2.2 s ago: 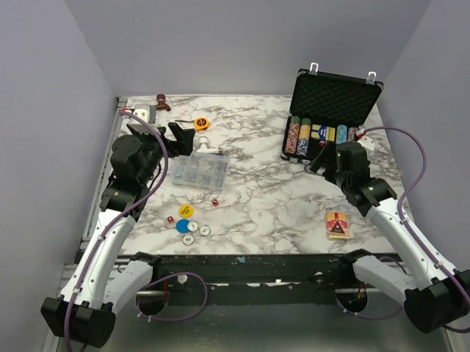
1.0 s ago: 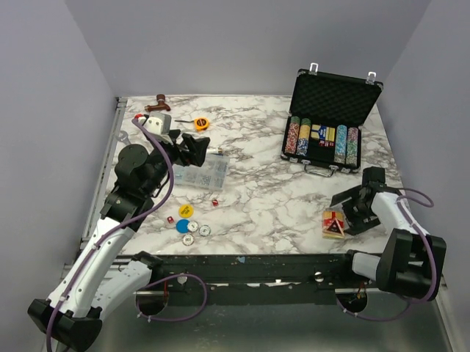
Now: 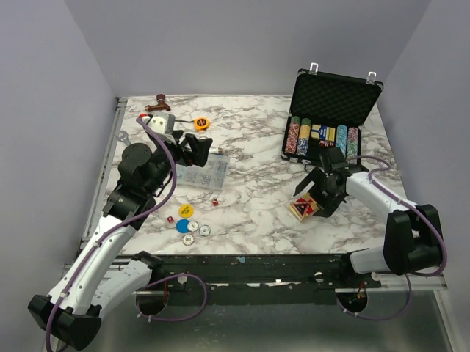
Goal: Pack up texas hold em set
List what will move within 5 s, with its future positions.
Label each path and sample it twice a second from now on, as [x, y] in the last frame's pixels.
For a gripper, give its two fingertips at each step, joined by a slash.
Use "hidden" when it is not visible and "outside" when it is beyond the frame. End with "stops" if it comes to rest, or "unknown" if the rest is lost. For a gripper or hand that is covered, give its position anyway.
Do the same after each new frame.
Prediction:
red and yellow card deck: [304, 207] [304, 207] [303, 207] [303, 209] [304, 205] [312, 177] [320, 149] [321, 145] [321, 149] stops
triangular all-in marker: [301, 208] [287, 203] [275, 199] stops
robot's left gripper: [184, 131]/[211, 138] [184, 131]/[211, 138] [183, 131]/[211, 138] [182, 131]/[209, 138] [183, 131]/[210, 138] [186, 133]/[213, 141] [188, 134]/[215, 142] [189, 135]/[216, 143] stops
robot's right gripper: [296, 196]/[314, 214] [283, 189]/[301, 206] [287, 190]/[308, 205] [297, 200]/[313, 217] [302, 199]/[311, 211] [323, 151]/[324, 167] [320, 138]/[320, 153] [321, 138]/[320, 158] [311, 124]/[322, 141] [298, 126]/[311, 137] [304, 130]/[317, 141]

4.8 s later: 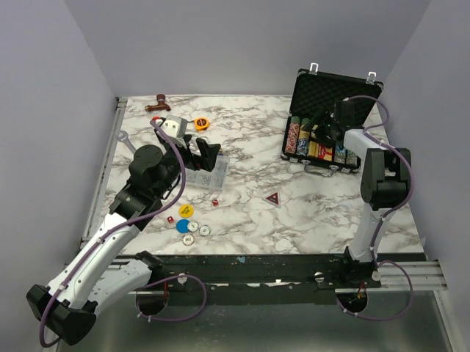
clear round dealer button: [344, 205] [344, 205] [344, 205] [344, 205] [344, 205] [344, 205] [344, 205] [351, 175] [333, 138] hidden hidden
robot's left gripper: [192, 135]/[219, 144] [196, 128]/[223, 134] [193, 129]/[221, 136] [199, 136]/[226, 146] [204, 139]/[231, 151] [203, 138]/[230, 150] [203, 138]/[230, 150] [205, 139]/[232, 151] [208, 132]/[235, 144] [208, 144]/[234, 157] [207, 144]/[233, 156]
robot's right gripper: [303, 129]/[316, 140] [294, 128]/[308, 138] [299, 139]/[314, 150] [335, 167]/[353, 184] [337, 194]/[352, 211] [339, 198]/[350, 211] [341, 201]/[349, 210] [348, 167]/[356, 177] [327, 129]/[334, 137] [326, 129]/[333, 137] [296, 133]/[317, 143]

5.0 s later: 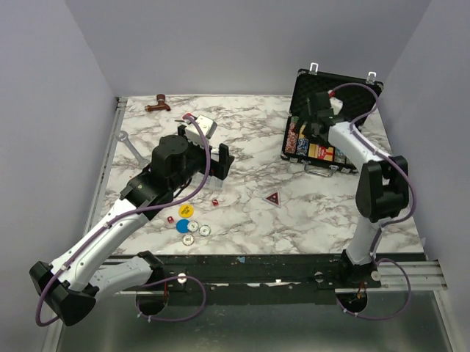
triangular all-in marker: [273, 199] [273, 199] [273, 199] [273, 199] [274, 199] [274, 199] [296, 170] [317, 143] [320, 150] [324, 152] [325, 152]
robot's right gripper: [298, 133]/[318, 143] [266, 185]/[291, 185] [258, 193]/[281, 195] [260, 196]/[281, 197] [262, 197]/[281, 197] [265, 196]/[280, 197] [287, 161]/[303, 165] [316, 136]/[329, 142] [317, 144]/[331, 148] [319, 147]/[332, 154] [309, 142]/[330, 150]

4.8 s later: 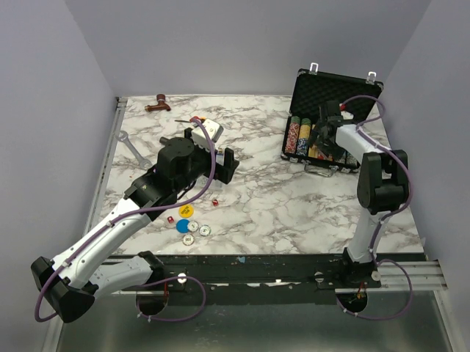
robot's left gripper: [213, 148]/[238, 161] [204, 145]/[232, 156] [158, 145]/[191, 144] [149, 144]/[181, 141] [150, 144]/[182, 141] [154, 144]/[186, 142] [155, 144]/[187, 142] [157, 144]/[189, 142] [159, 144]/[191, 143] stops
robot's right gripper: [314, 147]/[333, 157] [252, 163]/[273, 164] [216, 197]/[233, 193] [210, 201]/[221, 197] [213, 200]/[220, 197] [212, 201]/[219, 198] [221, 196]/[224, 196] [303, 136]/[306, 137] [316, 139]/[318, 140] stops

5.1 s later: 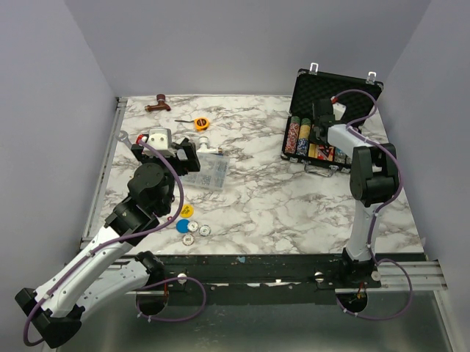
robot's left gripper: [161, 144]/[193, 143] [161, 144]/[193, 143] [160, 144]/[192, 143] [147, 143]/[180, 141] stops
robot's right gripper: [316, 139]/[320, 141] [317, 135]/[322, 138] [250, 145]/[261, 147] [172, 202]/[183, 198] [166, 217]/[175, 213] [166, 220]/[174, 217] stops

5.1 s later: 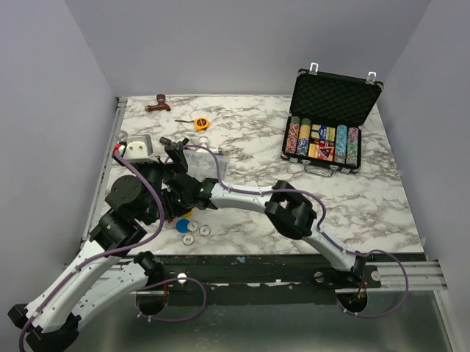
red die: [170, 219] hidden hidden hidden hidden hidden hidden hidden hidden hidden [314, 141]
blue round button: [183, 226] [183, 226] [185, 226] [194, 229] [198, 230] stops
white poker chip: [205, 230] [205, 230] [206, 231] [214, 232] stops
robot's left gripper: [148, 144]/[181, 141] [148, 144]/[181, 141] [148, 144]/[181, 141] [147, 144]/[180, 141] [166, 126]/[199, 129] [180, 136]/[211, 146] [183, 137]/[213, 147] stops
robot's right gripper: [164, 220]/[172, 216] [167, 222]/[174, 218] [169, 221]/[172, 219] [191, 212]/[194, 210] [288, 140]/[291, 141] [315, 135]/[318, 137] [317, 139]/[320, 140] [318, 134]/[321, 136] [315, 138]/[318, 139] [312, 137]/[319, 142] [316, 134]/[318, 135]

